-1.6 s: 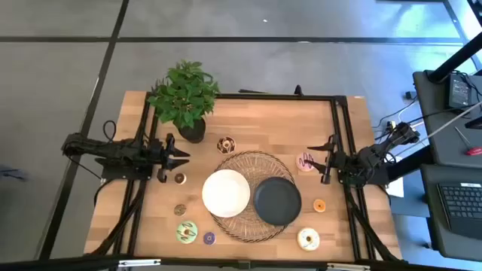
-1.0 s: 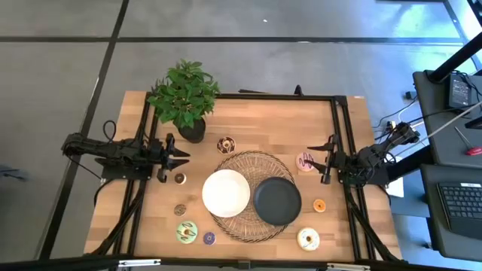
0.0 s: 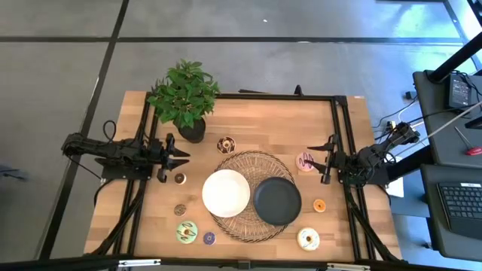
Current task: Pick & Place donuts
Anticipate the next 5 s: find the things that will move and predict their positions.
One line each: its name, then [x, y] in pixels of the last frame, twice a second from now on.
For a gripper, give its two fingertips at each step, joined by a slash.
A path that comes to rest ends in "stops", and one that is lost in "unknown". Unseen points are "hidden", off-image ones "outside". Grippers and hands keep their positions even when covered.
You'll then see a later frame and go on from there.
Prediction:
robot's left gripper: [190, 156]/[190, 160] [190, 156]/[190, 161] [190, 156]/[190, 160] [190, 156]/[190, 161] [190, 156]/[190, 161] [190, 156]/[190, 161] [190, 156]/[190, 161] [190, 156]/[189, 160] [190, 148]/[190, 152] [189, 144]/[190, 148] [189, 143]/[190, 147]
robot's right gripper: [305, 159]/[307, 148] [305, 159]/[307, 148] [305, 159]/[307, 148] [305, 159]/[307, 148] [305, 159]/[307, 148] [305, 159]/[307, 147] [306, 165]/[306, 154] [305, 157]/[307, 147] [308, 142]/[313, 133] [306, 155]/[314, 150] [308, 158]/[316, 153]

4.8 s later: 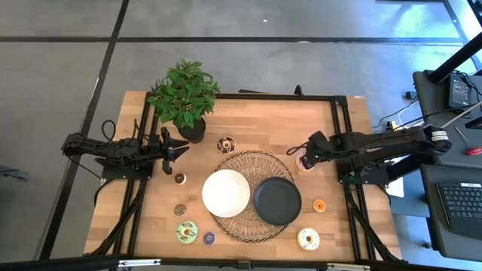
pink donut with chocolate stripes: [305, 162] [305, 162] [305, 162] [295, 172] [279, 190] stops
robot's right gripper: [307, 156]/[315, 152] [306, 160]/[314, 155] [310, 158]/[312, 156] [293, 162]/[294, 161] [280, 187]/[281, 186] [280, 188]/[281, 186] [279, 184]/[280, 183] [277, 186]/[281, 179] [294, 205]/[296, 197] [306, 230]/[307, 221] [310, 238]/[310, 229]

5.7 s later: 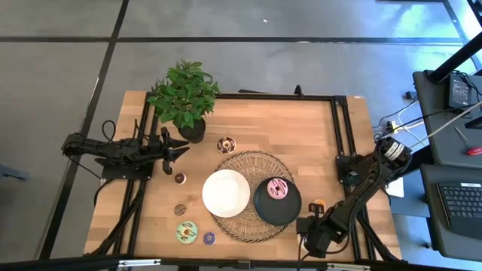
white iced donut: [308, 239] [307, 241] [306, 246] [307, 244] [304, 232] [288, 213] [280, 211] stops
robot's right gripper: [307, 236]/[308, 230] [306, 237]/[306, 232] [304, 241]/[303, 236] [306, 239]/[306, 238] [314, 230]/[314, 230] [285, 202]/[285, 202] [278, 205]/[278, 205] [278, 204]/[278, 204] [279, 205]/[279, 204] [279, 206]/[279, 202] [283, 190]/[285, 181]

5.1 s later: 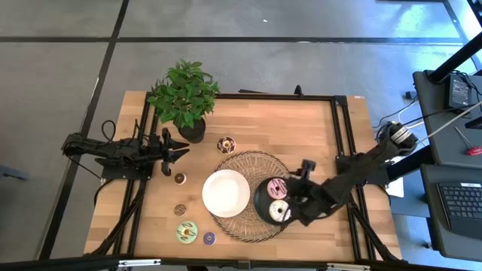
small dark chocolate donut: [180, 178] [180, 178] [180, 178] [180, 178] [180, 178] [180, 178] [180, 178] [180, 178] [194, 178] hidden hidden
robot's left gripper: [190, 145]/[190, 150] [190, 147]/[190, 153] [191, 149]/[189, 159] [191, 149]/[191, 159] [189, 160]/[190, 168] [177, 168]/[179, 176] [176, 168]/[179, 177] [178, 172]/[179, 178] [194, 174]/[194, 175] [217, 179]/[217, 179] [225, 183]/[225, 183]
robot's right gripper: [286, 181]/[289, 172] [285, 180]/[287, 170] [281, 157]/[284, 147] [279, 163]/[282, 153] stops

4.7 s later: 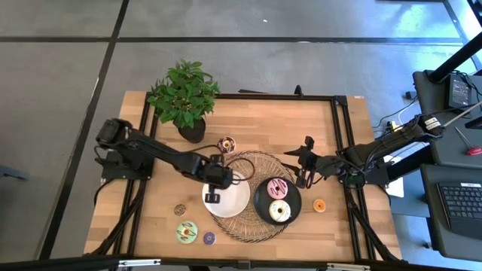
robot's left gripper: [224, 181]/[224, 182] [225, 183]/[225, 184] [225, 182]/[225, 183] [224, 179]/[224, 184] [224, 178]/[224, 185] [208, 180]/[210, 187] [184, 198]/[187, 204] [178, 204]/[182, 208] stops

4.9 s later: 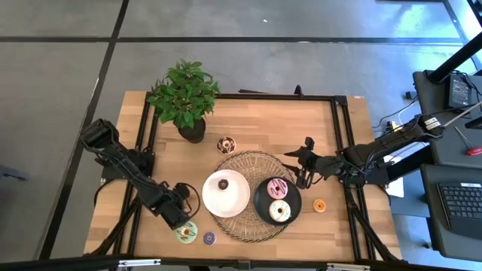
robot's left gripper: [179, 205]/[180, 207] [192, 193]/[192, 193] [212, 193]/[212, 193] [215, 193]/[215, 193] [216, 191]/[216, 192] [216, 191]/[216, 192] [215, 190]/[216, 193] [214, 193]/[215, 198] [216, 216]/[216, 222] [211, 236]/[210, 242] [211, 234]/[210, 240]

